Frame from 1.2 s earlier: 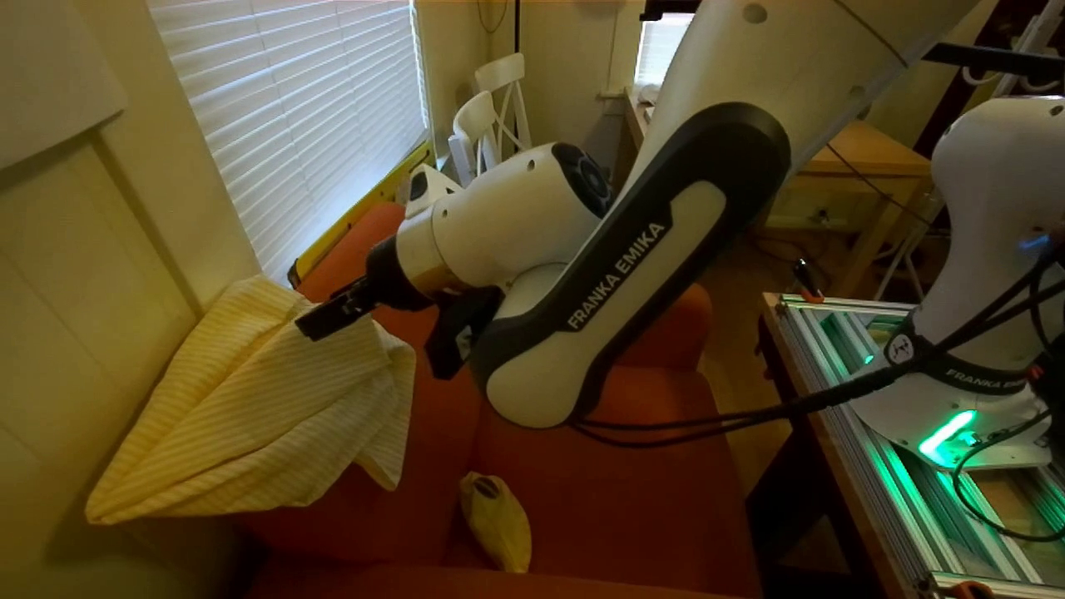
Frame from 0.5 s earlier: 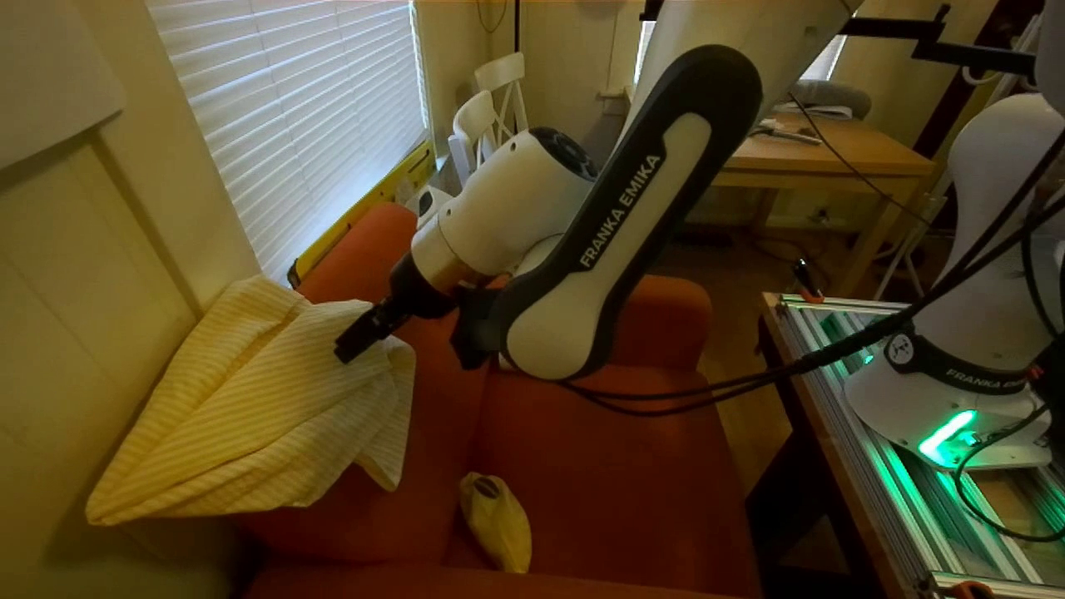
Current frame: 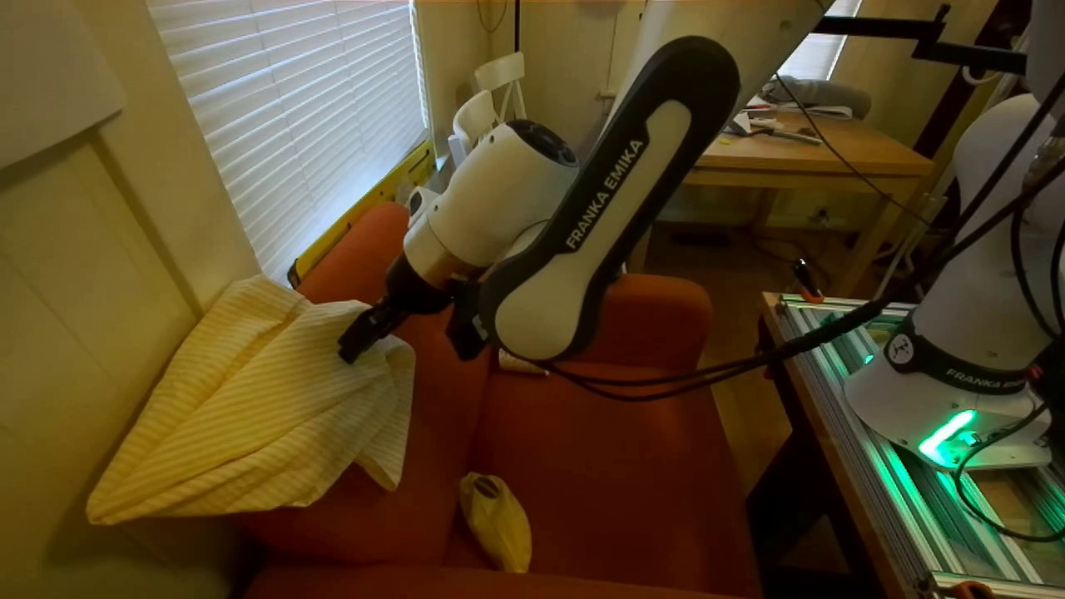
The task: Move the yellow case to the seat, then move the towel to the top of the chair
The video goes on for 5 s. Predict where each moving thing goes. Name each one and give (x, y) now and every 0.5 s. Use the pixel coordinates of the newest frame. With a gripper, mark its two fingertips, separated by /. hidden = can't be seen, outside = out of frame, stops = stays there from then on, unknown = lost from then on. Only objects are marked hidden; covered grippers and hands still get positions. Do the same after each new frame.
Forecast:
yellow striped towel: (266, 404) (265, 406) (249, 404) (235, 397) (223, 387) (213, 380) (213, 384) (213, 387) (216, 386) (223, 386) (230, 385)
gripper: (385, 327)/(345, 357) (352, 355)/(333, 369) (316, 346)/(312, 349) (266, 317)/(262, 320) (216, 277)/(211, 280) (214, 306)/(210, 308) (232, 314)/(220, 322) (233, 311)/(191, 345) (233, 302)/(172, 350) (242, 282)/(179, 330) (276, 260)/(212, 304)

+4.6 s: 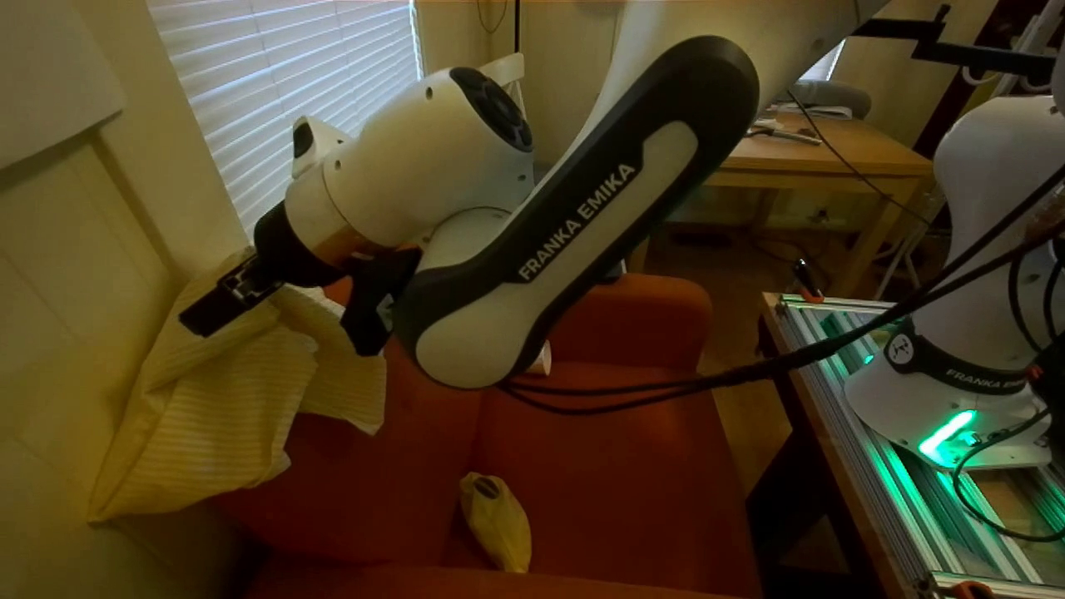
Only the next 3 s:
gripper: (251, 277)/(188, 324) (280, 259)/(215, 303) (301, 261)/(236, 300) (340, 247)/(277, 277) (401, 245)/(347, 269) (434, 265)/(392, 300) (437, 270)/(398, 306)

